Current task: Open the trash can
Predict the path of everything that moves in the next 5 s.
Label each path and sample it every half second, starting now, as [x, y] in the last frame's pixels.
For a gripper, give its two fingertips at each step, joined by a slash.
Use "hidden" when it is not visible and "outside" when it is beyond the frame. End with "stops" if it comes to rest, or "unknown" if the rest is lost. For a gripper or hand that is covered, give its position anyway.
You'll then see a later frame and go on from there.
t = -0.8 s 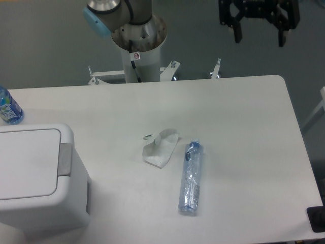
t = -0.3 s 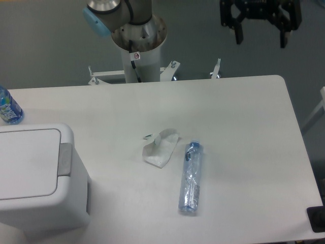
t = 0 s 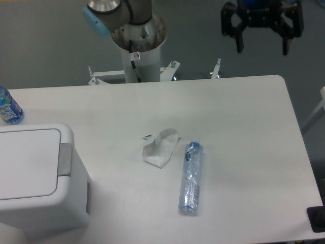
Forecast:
gripper: [282, 51]/[240, 49] [274, 69]/[229, 73] [244, 93]/[200, 100] [191, 131]/[149, 143] [150, 150]/[108, 162] [124, 156]/[82, 167] [114, 156]/[73, 165] [109, 155]/[68, 164] [106, 155]/[65, 164] [106, 156]/[66, 165] [110, 156]/[70, 165]

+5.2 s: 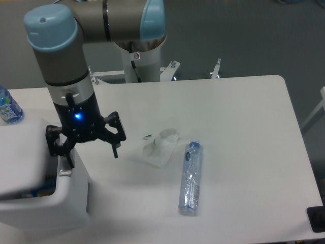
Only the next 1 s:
gripper: [114, 156]/[74, 166] [118, 156]/[78, 166] [168, 136]/[128, 151]

